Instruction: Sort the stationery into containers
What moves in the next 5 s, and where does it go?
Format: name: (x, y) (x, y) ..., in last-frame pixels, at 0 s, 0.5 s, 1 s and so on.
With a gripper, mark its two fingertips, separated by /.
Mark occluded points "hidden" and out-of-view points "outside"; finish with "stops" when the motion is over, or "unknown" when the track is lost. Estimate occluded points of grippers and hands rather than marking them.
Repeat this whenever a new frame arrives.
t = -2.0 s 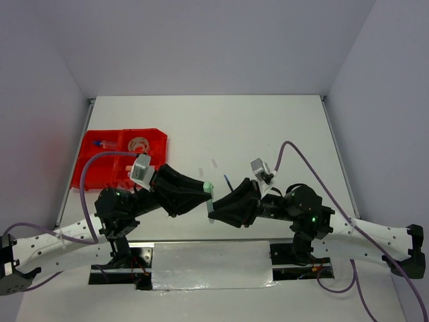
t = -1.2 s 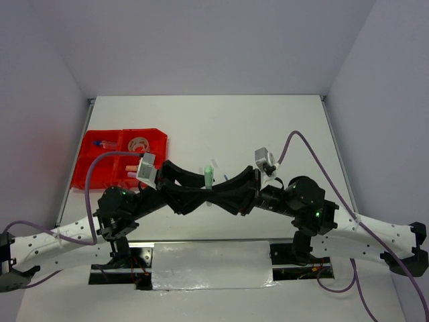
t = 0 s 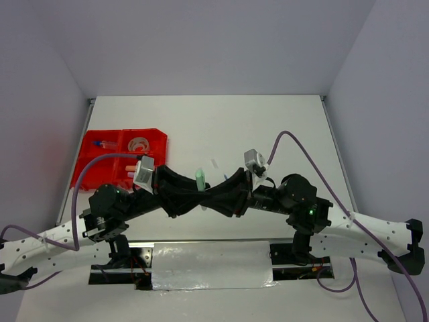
green highlighter: (202, 188) (202, 187) (202, 185) (200, 184) (195, 190) (194, 189) (191, 182) (186, 178) (179, 171) (172, 162) (165, 153)
robot's left gripper: (209, 184)/(210, 192) (209, 184)/(211, 192) (209, 182)/(211, 190) (206, 167)/(213, 190) (197, 160)/(203, 179) (199, 169)/(201, 177) (197, 164)/(198, 171) (180, 162)/(181, 168) (180, 161)/(191, 175) (189, 161)/(198, 174) (171, 148)/(177, 148)
robot's right gripper: (200, 201)/(201, 194) (199, 211)/(199, 193) (193, 199)/(194, 192) (192, 198)/(193, 190) (191, 208)/(191, 200) (190, 205)/(191, 197) (187, 198)/(188, 190) (190, 192)/(191, 184) (182, 190)/(183, 183) (184, 193)/(184, 185) (190, 191)/(197, 171)

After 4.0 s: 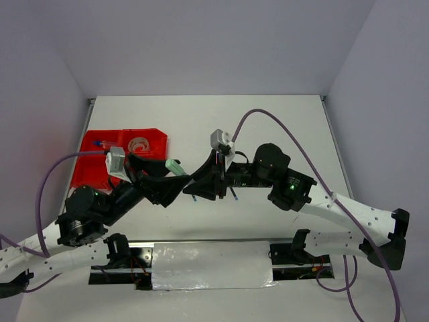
green highlighter: (180, 172) (173, 163) (165, 154) (150, 157) (140, 165) (141, 169) (141, 170) (141, 170) (141, 170) hidden hidden
dark blue pen: (231, 187) (231, 187) (231, 187) (231, 187) (231, 187) (231, 187) (230, 187) (228, 188) (231, 190) (246, 174) (249, 182)
robot's left gripper: (181, 161)/(192, 175) (188, 160)/(198, 174) (175, 151)/(181, 152) (134, 153)/(138, 148) (134, 170)/(137, 164) (129, 170)/(139, 153) (116, 150)/(136, 137) (116, 172)/(138, 163) (140, 158)/(163, 153) (185, 167)/(201, 164) (192, 171)/(206, 169)
robot's right gripper: (183, 189)/(183, 182) (184, 193)/(184, 185) (187, 194)/(192, 172) (219, 177)/(234, 167) (218, 183)/(233, 173) (216, 178)/(235, 170) (223, 185)/(232, 181) (226, 186)/(230, 185) (229, 190)/(229, 190) (247, 173)/(247, 173) (249, 181)/(249, 181)

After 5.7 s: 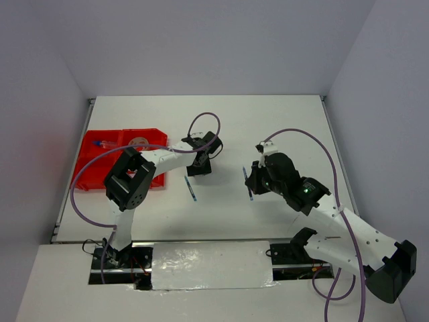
dark blue pen: (248, 183) (247, 184) (243, 188) (229, 197) (215, 194) (213, 189) (212, 188) (210, 188) (210, 188) (209, 187) (209, 183)
clear pen cap: (201, 172) (201, 172) (200, 172) (209, 156) (209, 159) (209, 160) (206, 159) stops
robot's left gripper: (193, 175)/(203, 173) (198, 173)/(200, 172) (198, 173)/(199, 173) (206, 157)/(207, 157) (210, 162)/(211, 162) (209, 162)/(209, 162) (207, 161)/(207, 161) stops
robot's right gripper: (248, 182)/(248, 182) (247, 183)/(247, 183) (242, 187)/(242, 187) (230, 195)/(230, 195) (213, 191)/(213, 191) (212, 188)/(212, 188) (211, 186)/(211, 186) (210, 187)/(210, 187) (210, 187)/(210, 187) (208, 186)/(208, 186) (208, 182)/(208, 182)

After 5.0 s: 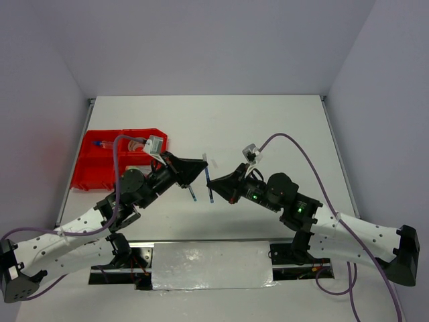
dark blue pen: (209, 183) (206, 177) (204, 172) (204, 173) (206, 179) (205, 180) (204, 180) (203, 178) stops
robot's left gripper: (205, 162)/(206, 162) (204, 160)/(204, 160) (200, 161)/(207, 164) (204, 164)/(205, 165) (208, 174)/(209, 175) (204, 166)/(211, 183) (196, 148)/(208, 166) (200, 151)/(208, 160) (207, 155)/(208, 156) (205, 156)/(206, 158) (201, 158)/(202, 159)
robot's right gripper: (208, 182)/(208, 182) (206, 177)/(206, 177) (204, 172)/(204, 172) (202, 173)/(202, 173) (196, 187)/(199, 179) (196, 188)/(196, 186) (194, 188)/(195, 186) (194, 185)/(195, 184) (195, 182)/(195, 180) stops

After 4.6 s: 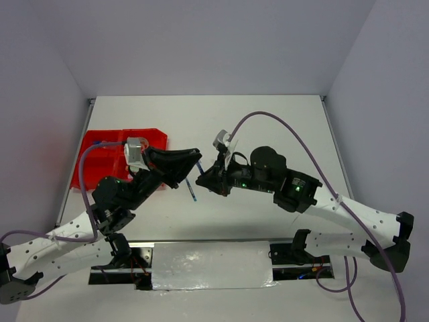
dark blue pen: (203, 174) (206, 177) (208, 183) (206, 190) (205, 191) (206, 190) (208, 187) (205, 185) (198, 181) (147, 153) (91, 161)
robot's left gripper: (203, 156)/(204, 157) (205, 160)/(206, 161) (206, 160)/(208, 161) (189, 163)/(204, 169) (194, 164)/(204, 169) (207, 171)/(207, 172) (207, 169)/(208, 169) (201, 171)/(209, 175) (204, 171)/(207, 172) (138, 142)/(140, 141) (76, 159)/(77, 157)
robot's right gripper: (196, 178)/(197, 177) (201, 183)/(202, 181) (201, 189)/(202, 187) (196, 200)/(197, 198) (197, 200)/(198, 198) (197, 199)/(198, 197) (203, 193)/(204, 191) (194, 191)/(194, 189) (193, 193)/(194, 189) (212, 189)/(228, 177) (217, 195)/(231, 182)

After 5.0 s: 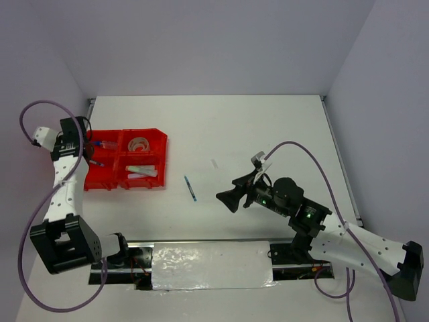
dark blue pen: (90, 161) (92, 167) (97, 175) (97, 176) hidden hidden hidden hidden (97, 176) stops
clear pen cap: (214, 163) (214, 163) (214, 163) (214, 163) hidden (214, 163) (214, 163) (215, 167) (216, 172) hidden hidden
robot's left gripper: (77, 158)/(78, 155) (80, 166)/(81, 163) (85, 177)/(90, 163) (81, 156)/(92, 135) (118, 159)/(138, 146) (125, 175)/(146, 168) (127, 179)/(149, 173) (132, 180)/(154, 175) (168, 191)/(190, 192) (183, 187)/(200, 185) (183, 188)/(194, 186)
robot's right gripper: (217, 194)/(231, 182) (215, 198)/(228, 185) (215, 199)/(227, 185) (207, 195)/(225, 185) (204, 168)/(220, 163) (208, 166)/(219, 162) (210, 165)/(218, 162) (212, 163)/(212, 163) (225, 161)/(226, 160) (244, 168)/(245, 168) (244, 173)/(245, 173)

